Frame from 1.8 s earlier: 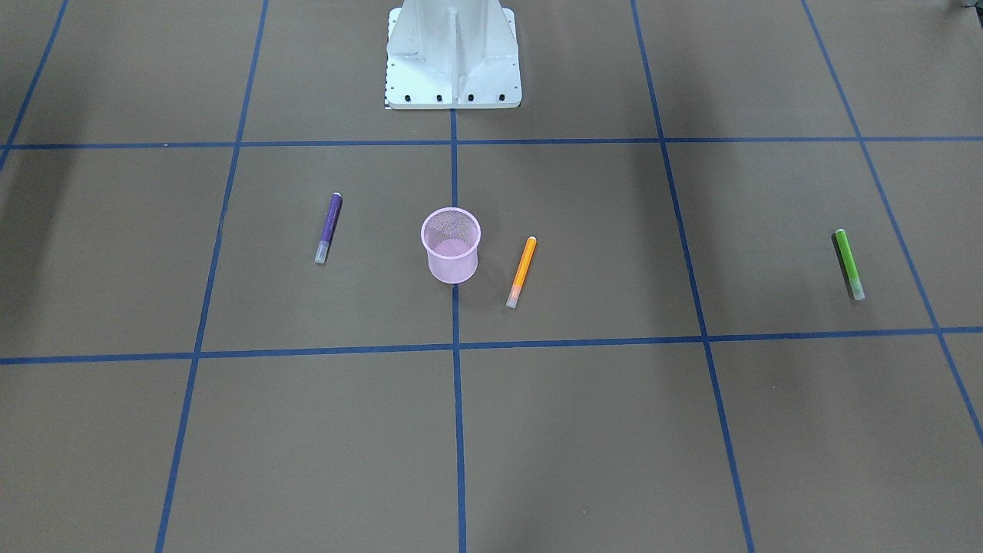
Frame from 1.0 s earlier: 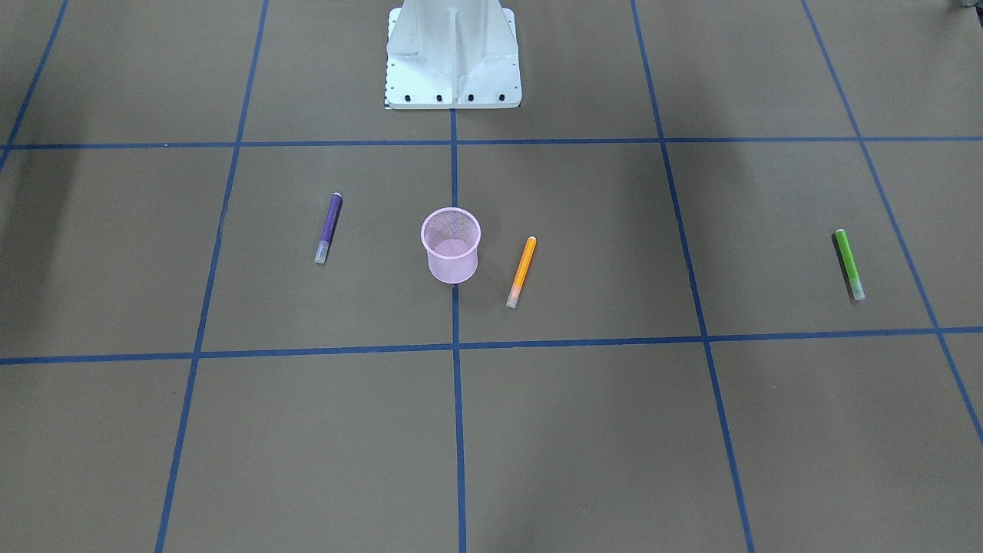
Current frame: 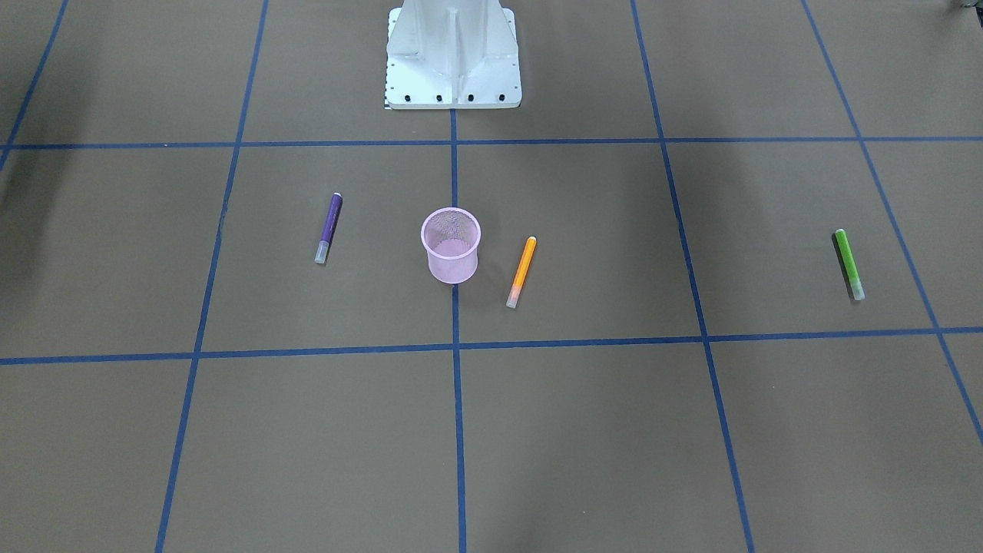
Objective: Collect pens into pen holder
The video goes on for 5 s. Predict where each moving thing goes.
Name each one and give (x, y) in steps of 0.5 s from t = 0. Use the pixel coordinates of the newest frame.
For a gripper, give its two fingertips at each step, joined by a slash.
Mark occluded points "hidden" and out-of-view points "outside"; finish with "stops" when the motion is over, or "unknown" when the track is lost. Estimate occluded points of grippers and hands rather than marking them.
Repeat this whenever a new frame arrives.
yellow pen: hidden hidden hidden hidden hidden hidden hidden (174, 272) (319, 244) (410, 225) (427, 218)
robot's left gripper: outside outside outside outside outside outside outside outside/(967, 194) outside/(960, 196) outside/(953, 200) outside/(949, 201)
robot's right gripper: outside outside outside outside outside outside (13, 295)/(1, 299) (184, 292)/(175, 299) (366, 254)/(358, 263) (437, 234)/(428, 241) (450, 227)/(440, 233)

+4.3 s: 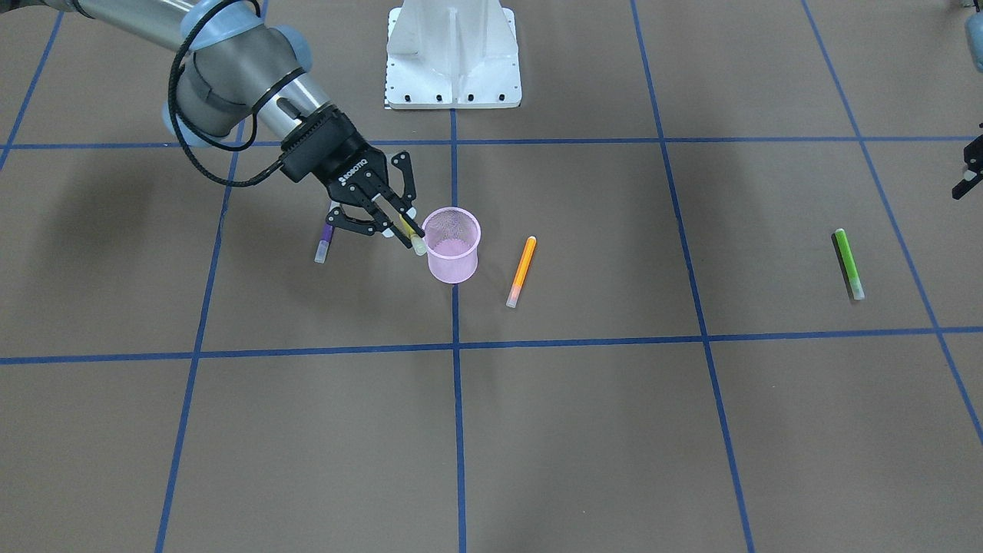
yellow pen: (402, 227) (420, 221) (437, 216) (446, 236) (452, 247) stops
robot's left gripper: outside/(957, 199) outside/(950, 201) outside/(948, 201) outside/(947, 202) (966, 238)/(905, 213) (925, 248)/(869, 235) (909, 275)/(857, 264) (887, 289)/(842, 281) (865, 289)/(842, 285) stops
robot's right gripper: (421, 239)/(412, 247) (446, 228)/(436, 234) (455, 229)/(445, 235) (469, 214)/(421, 240) (434, 226)/(374, 251) (320, 248)/(252, 264) (164, 261)/(84, 281) (54, 256)/outside (44, 255)/outside stops

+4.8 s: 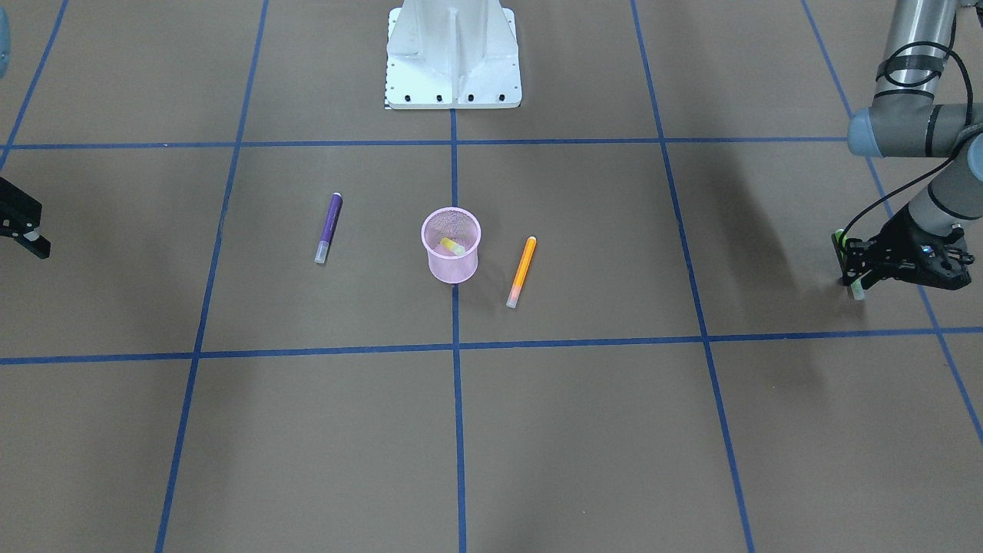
green pen: (849, 264) (831, 270) (814, 275) (695, 258) (531, 220) (467, 199) (461, 216) (456, 234) (452, 247) stops
robot's left gripper: (860, 286)/(846, 283) (850, 285)/(841, 283) (795, 295)/(785, 290) (674, 288)/(664, 280) (495, 232)/(487, 222) (439, 222)/(432, 211) (438, 238)/(430, 228) (440, 238)/(416, 203) (466, 256)/(427, 207) (599, 270)/(547, 227) (800, 253)/(734, 223)
robot's right gripper: (44, 254)/outside (44, 254)/outside (42, 254)/outside (42, 255)/outside (42, 256)/outside (43, 257)/outside (44, 257)/outside (44, 257)/outside (58, 255)/outside (127, 236)/(50, 251) (240, 238)/(175, 238)

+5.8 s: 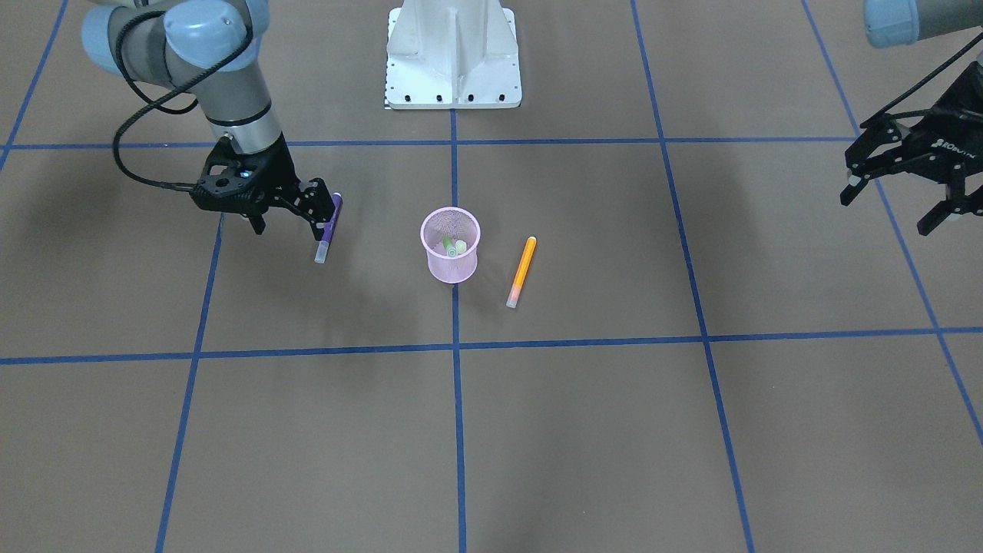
purple pen: (329, 227) (329, 227) (332, 228) (336, 230) (350, 232) (381, 237) (408, 241) (421, 243) (434, 244) (445, 246) (445, 246)
robot's left gripper: (926, 217)/(854, 190) (929, 202)/(856, 174) (929, 198)/(856, 171) (928, 199)/(856, 172) (925, 201)/(854, 175) (921, 203)/(851, 178) (921, 208)/(851, 184) (921, 211)/(852, 187) (916, 211)/(846, 186) (805, 214)/(744, 184) (690, 227)/(636, 200)
robot's right gripper: (335, 244)/(288, 241) (335, 242)/(298, 239) (334, 238)/(314, 236) (332, 237)/(323, 236) (347, 244)/(337, 243) (379, 250)/(369, 248) (414, 247)/(403, 246) (425, 241)/(414, 240) (450, 229)/(397, 228) (414, 245)/(356, 237) (322, 272)/(255, 267)

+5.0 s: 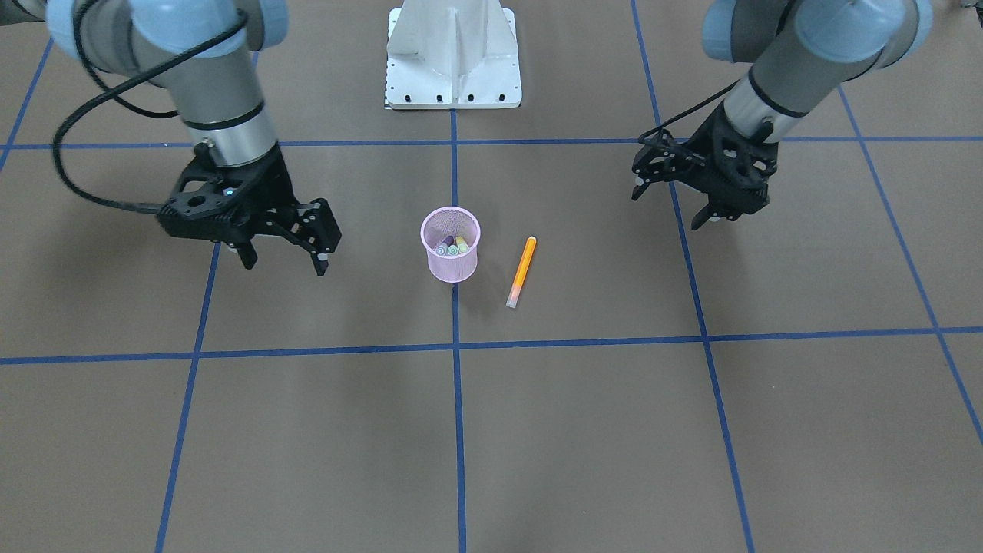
orange pen: (522, 272) (522, 272) (522, 272) (522, 272) (522, 272) (522, 272) (522, 272) (515, 272) (508, 272) (490, 261) (459, 235)
robot's left gripper: (693, 226)/(639, 198) (615, 268)/(563, 246) (557, 283)/(507, 262) (537, 288)/(506, 273) (525, 286)/(498, 272) (523, 288)/(503, 278) (523, 288)/(507, 281) (523, 289)/(508, 281) (517, 287)/(509, 284) (491, 268)/(482, 263) (450, 242)/(442, 234)
robot's right gripper: (326, 271)/(260, 266) (201, 275)/(127, 282) (74, 270)/outside (11, 267)/outside outside outside outside outside outside outside outside

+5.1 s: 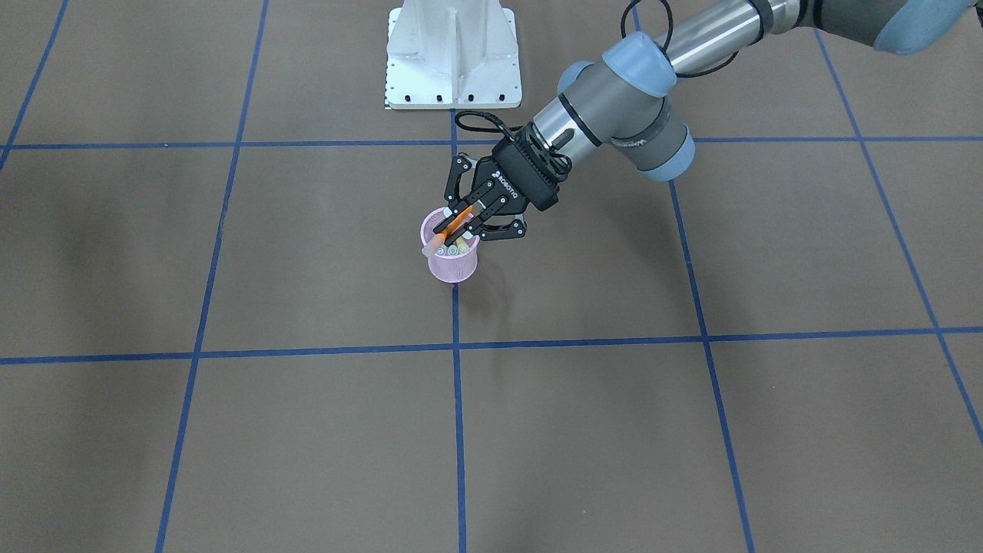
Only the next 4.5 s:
robot's left gripper: (445, 242)/(437, 234) (437, 238)/(430, 228) (433, 235)/(427, 225) (430, 234)/(424, 223) (434, 239)/(420, 216) (464, 268)/(432, 223) (557, 317)/(513, 272) (748, 340)/(700, 298) (929, 343)/(871, 305) outside

